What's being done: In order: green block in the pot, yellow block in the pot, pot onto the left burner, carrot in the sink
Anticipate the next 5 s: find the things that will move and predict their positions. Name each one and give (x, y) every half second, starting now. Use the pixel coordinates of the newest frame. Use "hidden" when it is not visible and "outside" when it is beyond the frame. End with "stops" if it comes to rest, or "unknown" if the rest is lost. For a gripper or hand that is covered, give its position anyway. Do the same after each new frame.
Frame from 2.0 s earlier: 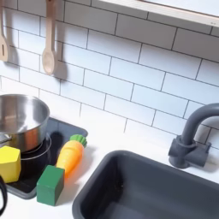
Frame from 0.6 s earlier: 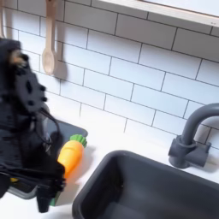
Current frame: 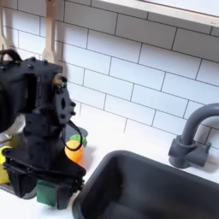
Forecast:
green block: (50, 185) (50, 185) (50, 185) (50, 186) (50, 187) (53, 188) (53, 176) (47, 158) (5, 127) hidden hidden
gripper: (42, 196) (46, 190) (45, 193) (40, 192) (46, 190) (53, 191) (60, 184) (47, 156) (6, 123) outside outside

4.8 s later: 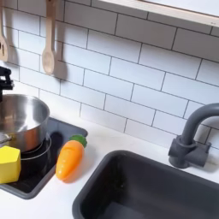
green block: hidden hidden (19, 110) (14, 121) (6, 128) (5, 132) stops
gripper: outside (1, 100) (19, 104) (18, 119) (5, 126) (5, 133) (6, 118) (4, 109) (7, 121) (12, 141) (6, 146)

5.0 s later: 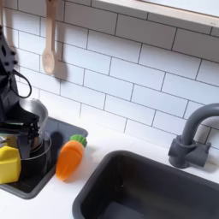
yellow block: (8, 165) (8, 165) (8, 165) (8, 165) (8, 165) (6, 165) (5, 166) (6, 167) (11, 168) (21, 154) (21, 128)
gripper: (6, 146) (1, 150) outside outside outside (1, 167) (3, 172) (6, 171) (13, 171) (24, 160) (27, 129)

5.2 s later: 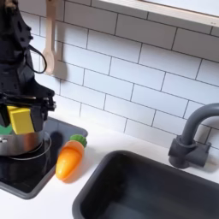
yellow block: (21, 118) (6, 115) (4, 115) (1, 116) (2, 117) (5, 121) (6, 121) (12, 122) (20, 124) (23, 126) (23, 126)
gripper: (22, 118) (3, 114) outside outside outside (6, 122) (6, 121) (13, 119) (19, 104) (23, 93) (28, 114)

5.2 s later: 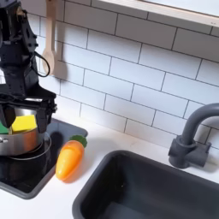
yellow block: (23, 126) (23, 126) (25, 126) (22, 125) (12, 125) (3, 127) hidden hidden hidden hidden hidden
steel pot: (16, 126) (16, 126) (16, 126) (15, 125) (8, 125) (4, 127) (2, 127) (1, 128) (0, 127) (0, 123) (0, 120)
gripper: (27, 121) (26, 130) (27, 136) (24, 136) (26, 135) (27, 136) (26, 135) (17, 134) (7, 127) (4, 124) (0, 120)

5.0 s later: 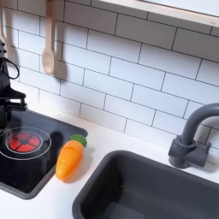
steel pot: (0, 120) hidden hidden hidden hidden hidden hidden (0, 104) stops
gripper: (0, 120) outside outside outside outside (4, 115) (3, 91) (24, 89) (51, 104) (69, 130) (75, 152)

